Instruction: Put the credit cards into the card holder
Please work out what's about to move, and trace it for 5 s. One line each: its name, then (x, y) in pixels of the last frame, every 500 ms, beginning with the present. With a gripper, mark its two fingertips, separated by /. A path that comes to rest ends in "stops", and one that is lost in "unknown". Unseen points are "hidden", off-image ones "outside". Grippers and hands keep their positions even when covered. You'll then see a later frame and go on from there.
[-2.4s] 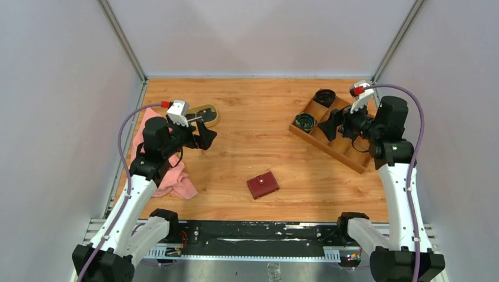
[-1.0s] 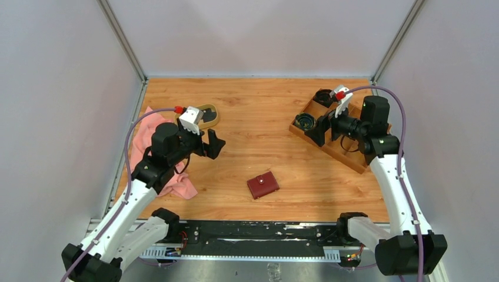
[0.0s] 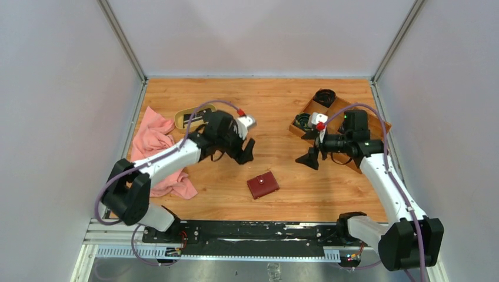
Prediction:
dark red card holder: (263, 185) (263, 185) (263, 185) (263, 185) (261, 186) (258, 187) (257, 187) (255, 185) (250, 183) (242, 180) (244, 175)
robot's left gripper: (242, 148)/(253, 159) (256, 167)/(263, 174) (261, 175)/(267, 180) (262, 177)/(267, 181) (260, 176)/(266, 180) (257, 177)/(263, 182) (253, 178)/(259, 183) (253, 178)/(257, 182) (253, 176)/(253, 176) (244, 173)/(244, 173) (252, 168)/(252, 168)
robot's right gripper: (295, 160)/(301, 139) (288, 162)/(291, 150) (288, 162)/(292, 150) (288, 162)/(292, 151) (288, 162)/(293, 151) (288, 162)/(293, 151) (289, 163)/(293, 152) (289, 163)/(293, 152) (289, 164)/(293, 153) (283, 172)/(284, 159) (264, 175)/(265, 170)

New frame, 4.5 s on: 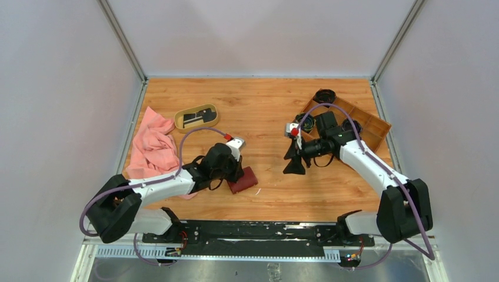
dark red card holder: (242, 180) (244, 175) (245, 170) (243, 170) (244, 170) (243, 169) (241, 167) (241, 169) (247, 176) stops
robot's left gripper: (244, 173)/(244, 173) (252, 168)/(252, 168) (256, 166)/(256, 166) (243, 162)/(247, 163) (233, 162)/(243, 167) (234, 160)/(244, 166) (239, 161)/(239, 161) (237, 163)/(237, 163) (248, 169)/(248, 169) (247, 167)/(250, 168) (222, 165)/(235, 168)
robot's right gripper: (283, 172)/(284, 159) (264, 175)/(264, 171) (260, 181)/(260, 181) (260, 175)/(260, 172) (262, 179)/(262, 177) (263, 177)/(263, 175) (263, 176)/(264, 174) (260, 175)/(260, 173) (254, 174)/(254, 174) (253, 175)/(253, 175) (254, 168)/(255, 166)

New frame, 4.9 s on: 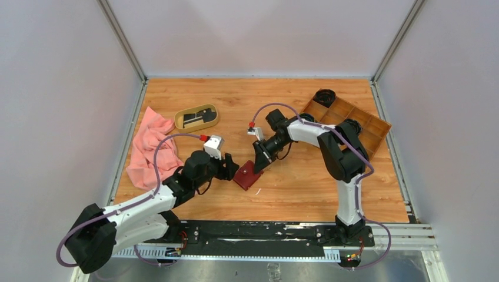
robot's left gripper: (226, 161)/(238, 165) (216, 168)/(233, 170) (218, 177)/(230, 177) (219, 179)/(230, 179) (221, 179)/(233, 178) (226, 177)/(234, 175) (232, 178)/(238, 176) (242, 176)/(243, 176) stops
robot's right gripper: (254, 172)/(255, 172) (249, 176)/(244, 165) (245, 177)/(241, 169) (244, 173)/(242, 169) (243, 169)/(243, 169) (243, 169)/(243, 169) (244, 169)/(244, 169) (244, 170)/(244, 170) (245, 169)/(244, 166) (253, 170)/(250, 163) (252, 166)/(252, 165)

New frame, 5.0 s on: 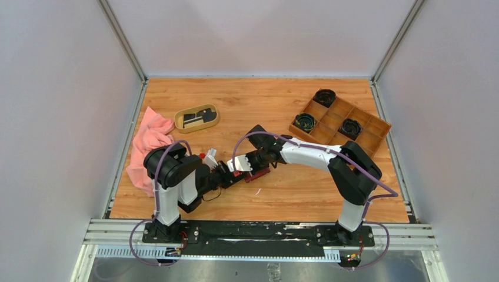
dark red card holder: (255, 170) (256, 169) (256, 168) (256, 165) (256, 162) (257, 162) (258, 162) (259, 157) stops
robot's left gripper: (245, 175)/(245, 175) (246, 176)/(246, 176) (247, 175)/(247, 175) (246, 175)/(247, 174) (240, 176)/(245, 175) (237, 166)/(242, 166) (222, 158)/(232, 159) (226, 159)/(235, 156) (232, 166)/(242, 160) (240, 156)/(251, 152) (241, 155)/(257, 147)
robot's right gripper: (252, 166)/(252, 165) (252, 164)/(252, 164) (251, 154)/(251, 154) (251, 150)/(251, 150) (257, 147)/(257, 147) (259, 150)/(259, 150) (260, 148)/(260, 148) (267, 140)/(267, 140) (265, 144)/(265, 144) stops

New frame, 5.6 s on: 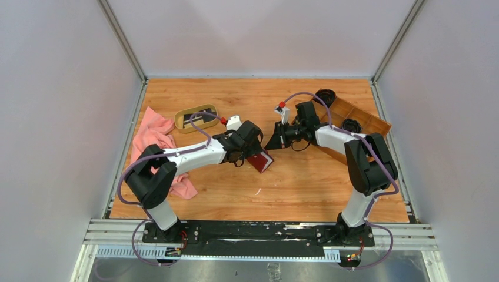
robot's left gripper: (240, 155)/(258, 148) (239, 157)/(244, 154) (234, 166)/(234, 166) (237, 166)/(237, 166) (238, 166)/(238, 166) (238, 165)/(242, 166) (230, 164)/(237, 166) (219, 162)/(235, 166) (216, 166)/(231, 171) (229, 172)/(241, 173) (237, 169)/(247, 168)
robot's right gripper: (265, 148)/(265, 148) (266, 148)/(266, 148) (270, 147)/(270, 147) (269, 143)/(269, 143) (282, 146)/(282, 146) (286, 145)/(290, 142) (266, 157)/(267, 154) (267, 165)/(268, 163) (274, 163)/(274, 160) (270, 163)/(271, 161) (269, 165)/(270, 164)

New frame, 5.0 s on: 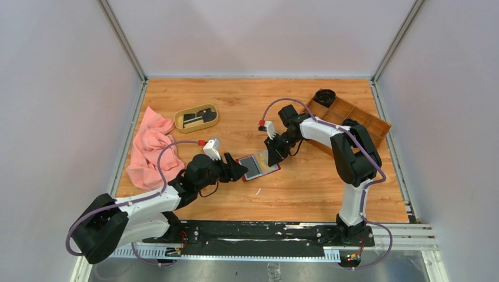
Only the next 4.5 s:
robot's left gripper: (237, 168)/(247, 168) (239, 169)/(250, 168) (242, 168)/(252, 167) (243, 169)/(253, 167) (249, 166)/(256, 165) (257, 163)/(263, 162) (257, 164)/(264, 162) (245, 159)/(254, 158) (252, 166)/(257, 166) (252, 165)/(258, 164)

